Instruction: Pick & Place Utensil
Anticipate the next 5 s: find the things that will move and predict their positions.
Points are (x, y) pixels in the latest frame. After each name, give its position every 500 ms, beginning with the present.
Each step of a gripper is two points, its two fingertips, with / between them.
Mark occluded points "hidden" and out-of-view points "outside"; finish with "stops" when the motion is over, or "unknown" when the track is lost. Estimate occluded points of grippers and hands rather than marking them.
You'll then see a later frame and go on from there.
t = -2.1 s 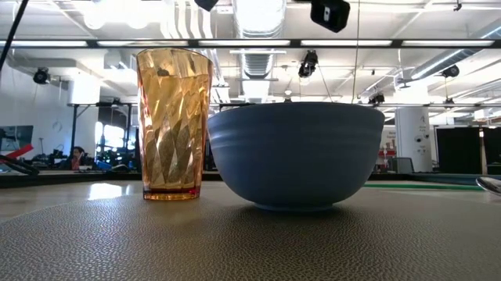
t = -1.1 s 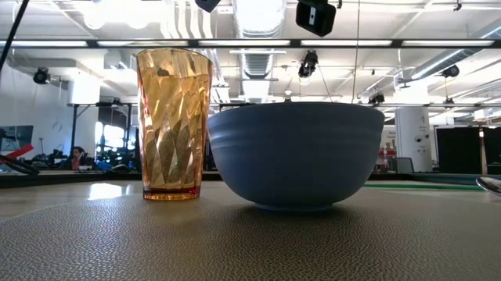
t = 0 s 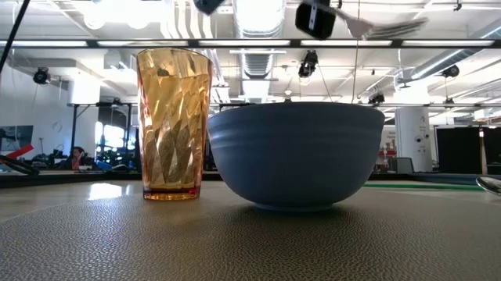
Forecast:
silver fork: (362, 21) (356, 33) (365, 23) (374, 14) (349, 28) (324, 41) (296, 56) (272, 79) (264, 97) (262, 102) (261, 113)
robot's right gripper: outside (286, 3)/(286, 3) outside outside outside (298, 10)/(298, 10) (281, 43)/(281, 43) (246, 61)/(246, 61) (240, 69)/(240, 69) (239, 75)/(239, 75) (238, 89)/(238, 89)

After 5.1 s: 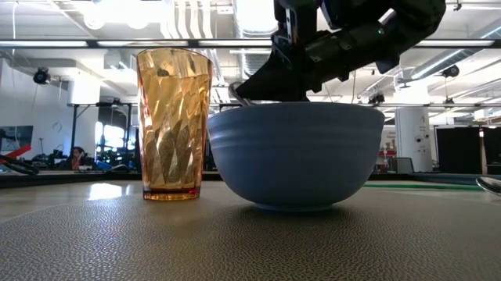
silver fork: (261, 116) (263, 121) (268, 127) (271, 131) hidden hidden hidden hidden hidden hidden hidden
robot's right gripper: (238, 93)/(238, 93) (241, 100)/(241, 100) (244, 107)/(244, 107) (248, 114)/(249, 115) (252, 116)/(254, 122) (270, 100)/(273, 109) (314, 67)/(315, 75) (365, 101)/(369, 105) (374, 129)/(377, 131) (401, 164)/(401, 162) (414, 176)/(414, 172)

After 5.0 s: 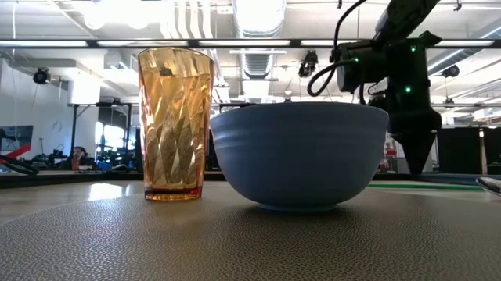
green straw: (412, 187) (412, 187) (412, 187) (410, 180) (397, 141) (352, 60) (328, 37) (317, 34) (297, 36) (288, 35) (281, 32)
robot's left gripper: outside outside outside outside outside outside outside outside outside (217, 18)/(221, 5) (248, 27)/(251, 11)
robot's right gripper: (414, 176)/(414, 172) (422, 187)/(421, 183) (424, 190)/(424, 188) (423, 186)/(423, 185) (410, 150)/(410, 150) (367, 69)/(367, 69) (340, 44)/(340, 44) (333, 49)/(332, 49) (324, 43)/(323, 43) (317, 41)/(316, 41) (308, 31)/(308, 30)

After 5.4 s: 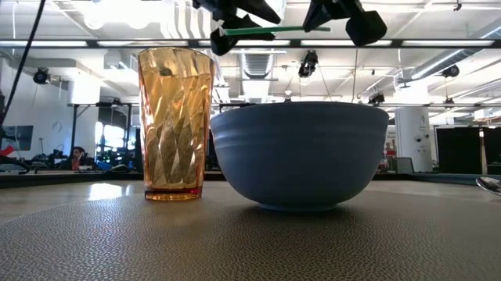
green straw: (276, 30) (276, 29) (274, 32) (271, 40) (269, 39) (266, 36) (242, 10) (224, 5) (203, 2) (176, 0) (170, 8)
robot's left gripper: (269, 38)/(274, 23) (286, 37)/(291, 22) (288, 30)/(290, 25) (289, 28)/(289, 28) (288, 29)/(288, 29) (281, 27)/(281, 27) outside outside outside outside outside
robot's right gripper: (307, 29)/(307, 28) (305, 24)/(305, 23) (305, 23)/(304, 23) (304, 23)/(304, 23) (307, 28)/(302, 18) (317, 10)/outside outside (345, 7)/(347, 1) (347, 13)/(348, 9) stops

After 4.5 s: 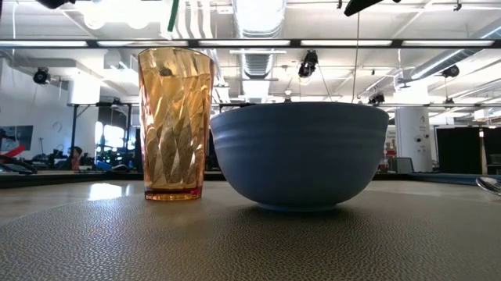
green straw: (176, 0) (170, 7) (193, 28) (197, 52) (191, 64) (190, 68) (190, 67) (191, 72) (192, 81) (193, 91) (194, 95)
robot's left gripper: outside outside outside (214, 5)/(214, 5) (202, 28)/(202, 28) (201, 44)/(201, 44) (201, 47)/(201, 47) (200, 48)/(200, 48) (200, 55)/(200, 55) (202, 59)/(199, 52) (201, 55)/(196, 44)

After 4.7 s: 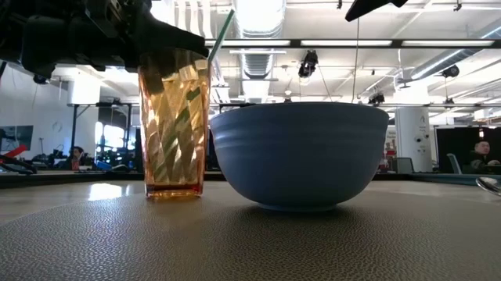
robot's left gripper: (203, 61)/(199, 52) (198, 53)/(193, 42) (195, 38)/(190, 26) (180, 21)/(174, 8) (167, 17)/(158, 3) (165, 14)/(156, 1) (162, 31)/(153, 20) (162, 31)/(153, 21) (162, 32)/(152, 22) (159, 38)/(148, 30) (159, 38)/(149, 30)
robot's right gripper: (348, 19)/(349, 17) (348, 19)/(349, 17) (348, 18)/(349, 16) (352, 7)/(353, 7) (392, 37)/(393, 39) (442, 69)/(443, 70) outside outside outside outside outside

